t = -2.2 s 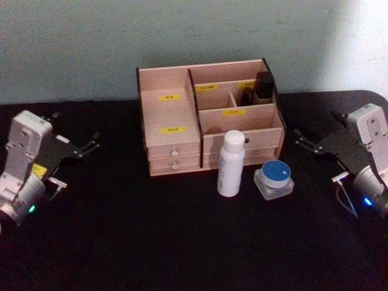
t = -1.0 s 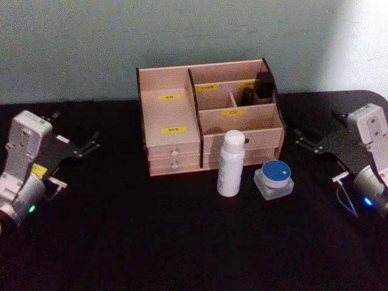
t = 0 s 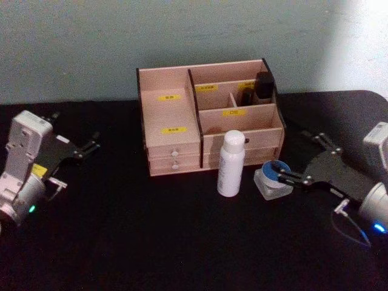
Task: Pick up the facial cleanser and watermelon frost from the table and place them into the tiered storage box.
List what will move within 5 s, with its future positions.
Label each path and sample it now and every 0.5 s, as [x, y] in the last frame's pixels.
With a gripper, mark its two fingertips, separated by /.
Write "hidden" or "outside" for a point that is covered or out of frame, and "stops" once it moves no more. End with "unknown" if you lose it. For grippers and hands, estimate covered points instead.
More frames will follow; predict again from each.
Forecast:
white spray bottle: [231, 164] [231, 164] [231, 164] [231, 164] [231, 164] [231, 164] [231, 164] [231, 164] [231, 164] [232, 162] [235, 151]
robot's right gripper: [274, 161]/[303, 134] [245, 174]/[269, 144] [231, 177]/[254, 148] [225, 172]/[249, 145] [222, 167]/[246, 142] [218, 168]/[242, 144] [217, 168]/[241, 144] [219, 166]/[239, 146] [222, 162]/[236, 148] [222, 162]/[236, 148] [228, 150]/[242, 137]

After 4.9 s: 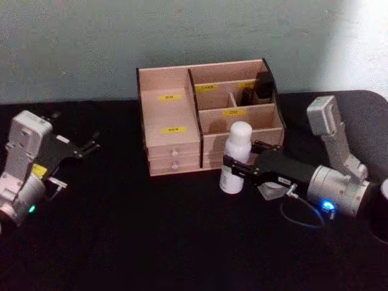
white spray bottle: [236, 158] [234, 125] [232, 92] [229, 76] [227, 71] [225, 74] [223, 81] [222, 89] [223, 90] stops
robot's right gripper: [227, 155]/[241, 142] [230, 111]/[245, 100] [223, 87]/[239, 78] [219, 70]/[235, 61] [217, 68]/[233, 59] [217, 68]/[234, 59] [214, 77]/[230, 69] [213, 86]/[229, 78] [214, 88]/[230, 79] [211, 89]/[232, 78] [209, 91]/[235, 77]

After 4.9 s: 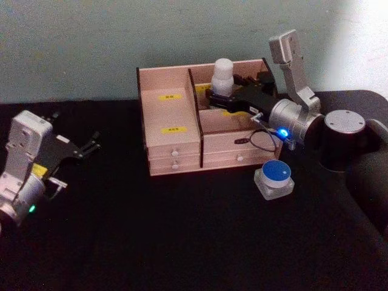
robot's right gripper: [208, 91]/[235, 77] [212, 83]/[240, 69] [228, 76]/[257, 60] [266, 117]/[294, 96] [279, 163]/[305, 142] [273, 181]/[297, 160] [269, 183]/[293, 162] [267, 181]/[290, 161] [265, 181]/[288, 161] stops

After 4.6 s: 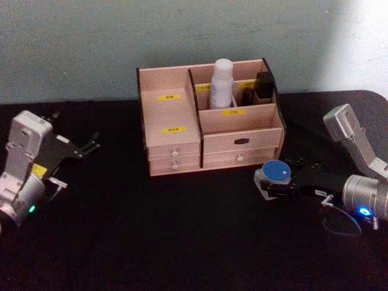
clear jar with blue lid: [274, 180] [274, 180] [273, 180] [273, 180] [270, 180] [257, 173] [235, 152] [210, 131] [189, 116] [179, 113] [175, 112]
robot's right gripper: [263, 182]/[286, 162] [263, 182]/[287, 162] [266, 179]/[283, 164] [266, 179]/[283, 164] [265, 181]/[282, 166] [253, 175]/[267, 158] [231, 150]/[245, 132] [206, 125]/[220, 107] [182, 115]/[196, 96] [171, 112]/[185, 95] [168, 112]/[182, 95]

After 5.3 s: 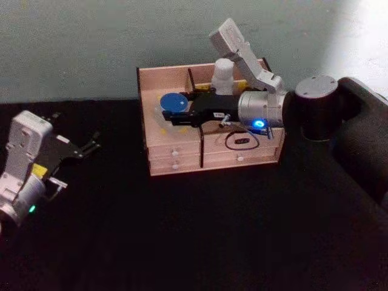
robot's right gripper: [166, 112]/[180, 96] [164, 114]/[178, 98] [164, 115]/[178, 98] [164, 117]/[181, 97] [163, 119]/[182, 96] [168, 112]/[188, 87] [218, 131]/[239, 106] [302, 119]/[333, 101] [328, 126]/[364, 112] [326, 129]/[362, 115] [326, 128]/[362, 114]

